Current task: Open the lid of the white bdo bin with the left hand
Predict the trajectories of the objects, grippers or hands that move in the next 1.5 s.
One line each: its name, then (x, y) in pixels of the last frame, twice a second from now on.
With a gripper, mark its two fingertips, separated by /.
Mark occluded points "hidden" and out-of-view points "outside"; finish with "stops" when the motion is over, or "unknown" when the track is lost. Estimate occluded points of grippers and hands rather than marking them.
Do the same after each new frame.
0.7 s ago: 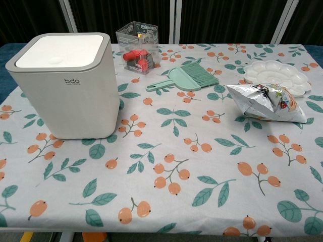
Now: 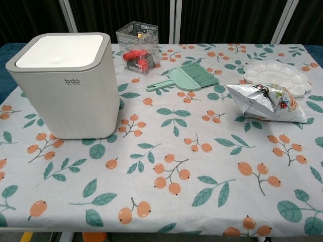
white bin lid: (60, 51) (60, 51) (59, 51) (66, 23)
black robot gripper: outside (50, 39)/(7, 98) (59, 51)/(16, 107) outside

